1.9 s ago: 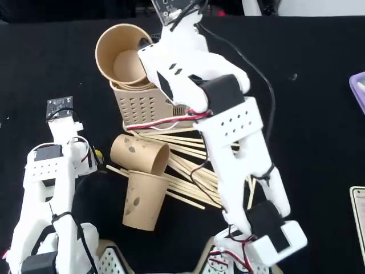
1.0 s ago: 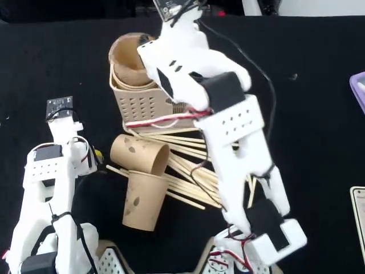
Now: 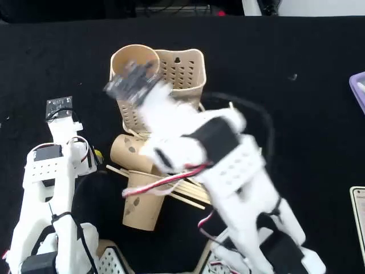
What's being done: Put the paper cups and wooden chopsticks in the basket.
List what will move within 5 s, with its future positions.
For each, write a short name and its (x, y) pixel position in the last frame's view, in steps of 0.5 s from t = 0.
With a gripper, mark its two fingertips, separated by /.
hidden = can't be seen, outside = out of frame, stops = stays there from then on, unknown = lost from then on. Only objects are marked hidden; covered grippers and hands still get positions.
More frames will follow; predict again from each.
brown paper cup: (140, 155) (140, 155) (141, 160) (142, 165) (144, 115) (147, 51) (145, 45) (143, 54) (140, 60) (137, 66) (136, 67)
brown paper cup: (144, 200) (144, 200) (142, 191) (140, 182) (142, 206) (144, 239) (145, 245) stops
right gripper: (151, 147)/(165, 135) (159, 177)/(167, 162) (158, 177)/(164, 166) (156, 177)/(161, 169) (158, 127)/(164, 120) (161, 64)/(167, 58) (158, 56)/(165, 50) (154, 62)/(161, 55) (152, 64)/(161, 57) (151, 63)/(163, 56) (160, 127)/(170, 114)

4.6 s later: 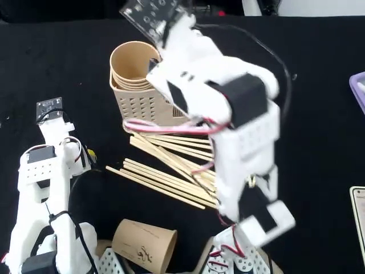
brown paper cup: (145, 245) (145, 245) (145, 245) (145, 245) (145, 245) (145, 245) (142, 247) (144, 202) (150, 126) (151, 57) (133, 41)
left gripper: (79, 156)/(84, 156) (78, 156)/(84, 156) (78, 155)/(84, 155) (78, 155)/(84, 155) (78, 155)/(83, 155) (72, 155)/(78, 154) (50, 161)/(56, 158) (38, 164)/(43, 160) stops
right gripper: (151, 63)/(163, 56) (162, 143)/(172, 129) (173, 223)/(181, 202) (170, 247)/(177, 227) (163, 258)/(170, 239) (162, 257)/(168, 239) (159, 254)/(164, 243) (160, 202)/(165, 196) (165, 119)/(171, 113) (166, 43)/(173, 38) (149, 27)/(157, 24)

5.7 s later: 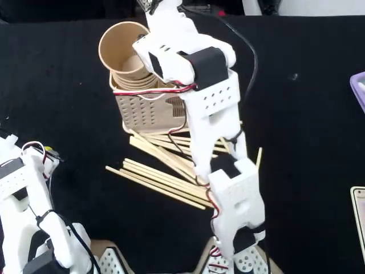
brown paper cup: (127, 51) (135, 63) stops
right gripper: (138, 40)/(146, 35) (128, 43)/(136, 35) (114, 46)/(121, 40) (132, 65)/(139, 59) (119, 52)/(125, 50) (124, 49)/(129, 47) (153, 78)/(158, 75) (181, 107)/(187, 104) (194, 188)/(208, 174) (195, 192)/(209, 176) (201, 186)/(213, 173)

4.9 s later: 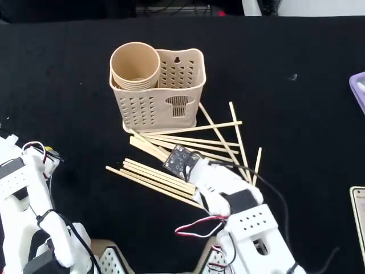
wooden chopstick: (155, 187) (155, 187) (155, 187) (155, 187) (155, 187) (155, 187) (154, 187) (148, 189) (148, 196) (147, 195) (143, 196)
wooden chopstick: (171, 189) (171, 189) (171, 189) (171, 189) (171, 189) (170, 189) (165, 188) (156, 187) (155, 188) (153, 190) (149, 195)
wooden chopstick: (173, 185) (173, 185) (173, 185) (172, 186) (172, 186) (170, 186) (167, 185) (168, 185) (168, 182) (168, 184) (165, 184)
wooden chopstick: (174, 179) (174, 178) (174, 178) (165, 176) (165, 176) (164, 175) (157, 175) (146, 176) (151, 174) (151, 175) (148, 183)
wooden chopstick: (173, 160) (168, 159) (184, 156) (177, 162) stops
right gripper: (201, 187)/(214, 172) (201, 182)/(206, 175) (210, 179)/(217, 171) (193, 200)/(204, 183) (191, 199)/(202, 183) (190, 198)/(199, 184) (187, 195)/(193, 185) (175, 196)/(181, 186) (167, 194)/(173, 183) (159, 197)/(165, 185) (160, 197)/(165, 187)

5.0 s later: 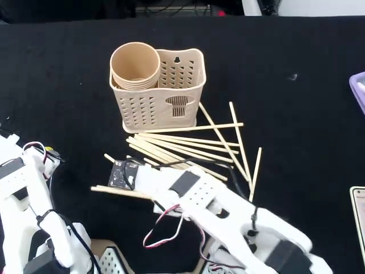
wooden chopstick: (143, 196) (162, 199) (165, 200) stops
wooden chopstick: (149, 195) (156, 175) (165, 183) (181, 187) (187, 187) (187, 198) (187, 204) stops
wooden chopstick: (165, 184) (168, 177) (171, 184) (169, 181) (171, 181) (171, 183) (171, 184) (172, 187) (175, 191) (174, 190) (172, 189)
wooden chopstick: (173, 179) (164, 169) (162, 170) (170, 179) (172, 181) stops
wooden chopstick: (148, 183) (156, 171) (168, 176) (157, 177) (154, 177) (152, 186) (151, 190) stops
right gripper: (160, 197)/(165, 187) (171, 182)/(179, 171) (178, 186)/(185, 174) (179, 185)/(187, 174) (180, 186)/(188, 174) (179, 192)/(190, 172) (177, 195)/(189, 174) (178, 196)/(189, 177) (180, 197)/(191, 180) (180, 196)/(191, 180) (180, 194)/(191, 179)

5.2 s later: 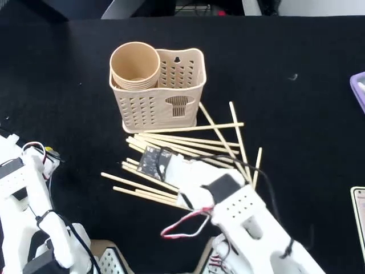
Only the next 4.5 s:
wooden chopstick: (165, 200) (165, 200) (164, 200) (164, 200) (164, 200) (165, 200) (167, 200) (168, 200) (165, 203) (158, 200)
wooden chopstick: (187, 204) (182, 206) (176, 208) (172, 210) (172, 212) (173, 213) (174, 214) (175, 214) (173, 214) (168, 208)
right gripper: (180, 193)/(190, 179) (178, 199)/(187, 185) (175, 206)/(184, 191) (174, 212)/(181, 196) (174, 213)/(181, 198) (174, 214)/(181, 199) (173, 214)/(179, 201) (172, 215)/(178, 202) (170, 214)/(175, 204) (167, 208)/(171, 201)

